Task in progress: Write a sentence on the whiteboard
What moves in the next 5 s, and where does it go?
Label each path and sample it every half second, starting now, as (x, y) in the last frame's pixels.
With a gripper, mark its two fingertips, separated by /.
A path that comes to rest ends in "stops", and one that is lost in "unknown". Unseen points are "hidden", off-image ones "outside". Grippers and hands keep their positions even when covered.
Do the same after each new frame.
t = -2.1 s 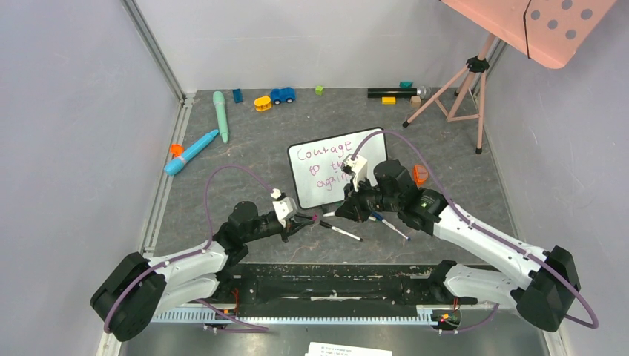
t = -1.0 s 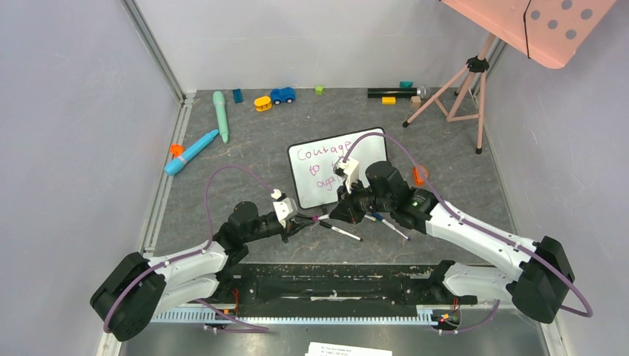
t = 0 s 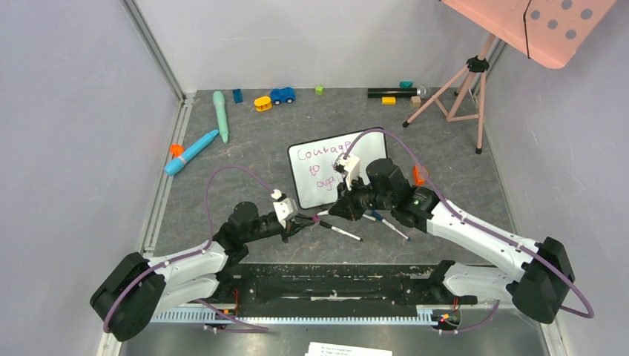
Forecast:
white marker with magenta ink: (334, 209) (334, 211) (333, 212) (331, 216) (325, 223) (320, 226) (324, 222) (350, 214) (366, 210) (383, 204) (391, 206)
magenta marker cap: (314, 218) (314, 219) (314, 221) (313, 227) (309, 233) (306, 233) (311, 228) (313, 225) stops
robot's left gripper: (314, 220)/(314, 220) (314, 220)/(314, 220) (314, 221)/(314, 221) (314, 226)/(314, 226) (310, 235)/(310, 235) (307, 236)/(307, 236) (309, 219)/(312, 228) (308, 212)/(314, 225) (316, 209)/(320, 219) (316, 214)/(317, 225) (315, 217)/(315, 230)
robot's right gripper: (330, 210)/(331, 209) (330, 211)/(331, 210) (330, 213)/(330, 212) (319, 220)/(320, 219) (313, 229)/(314, 228) (309, 232)/(310, 231) (317, 224)/(318, 223) (344, 213)/(345, 212) (361, 207)/(362, 207) (377, 199)/(378, 198) (390, 203)/(391, 202)

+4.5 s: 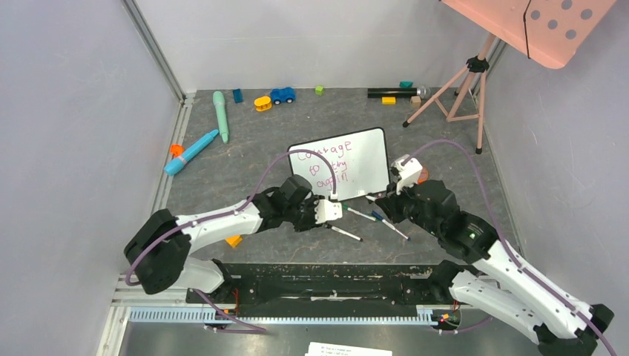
white marker with magenta ink: (383, 204) (391, 206) (395, 208) (388, 214) (366, 221) (353, 227) (352, 226) (351, 226) (348, 230) (342, 235) (339, 233)
magenta marker cap: (316, 224) (316, 224) (316, 224) (317, 224) (330, 225) (332, 225) (332, 225) (332, 225) (332, 228) (327, 237) (325, 236)
robot's left gripper: (316, 214)/(317, 225) (315, 217)/(315, 229) (317, 222)/(317, 223) (323, 228)/(323, 228) (330, 230)/(330, 230) (333, 225)/(333, 225) (334, 226)/(334, 226) (334, 227)/(334, 227) (334, 232)/(334, 232) (328, 240)/(328, 240) (334, 239)/(334, 239)
robot's right gripper: (377, 199)/(378, 198) (390, 203)/(391, 202) (392, 204)/(394, 203) (383, 210)/(384, 209) (360, 220)/(361, 219) (352, 226)/(353, 225) (351, 224)/(352, 223) (350, 223)/(351, 222) (342, 230)/(342, 229) (332, 237)/(333, 236) (334, 236)/(335, 235)

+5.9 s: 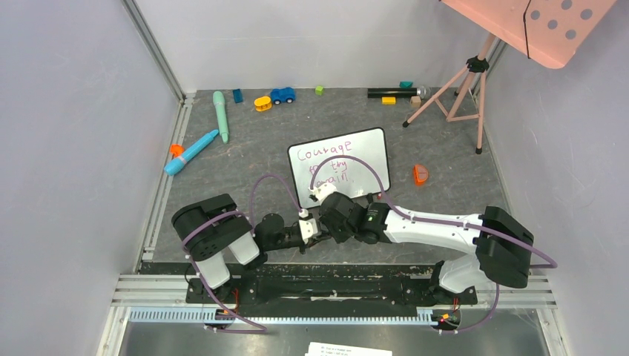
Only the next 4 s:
white marker with magenta ink: (335, 229) (337, 236) (358, 230) (361, 228) (365, 226) stops
magenta marker cap: (321, 234) (322, 239) (344, 224) (348, 218) (351, 215) stops
robot's left gripper: (332, 235)/(332, 235) (333, 225)/(336, 242) (324, 203)/(335, 228) (287, 194)/(309, 211) (265, 190)/(290, 201) (237, 181)/(264, 183) (225, 182)/(251, 182) (225, 174)/(250, 173) (222, 168)/(248, 168)
robot's right gripper: (331, 234)/(332, 233) (328, 235)/(329, 235) (354, 225)/(355, 225) (353, 214)/(355, 213) (369, 206)/(387, 202) (416, 196)/(438, 198) (432, 164)/(458, 171) (429, 169)/(455, 173) (421, 171)/(450, 173)

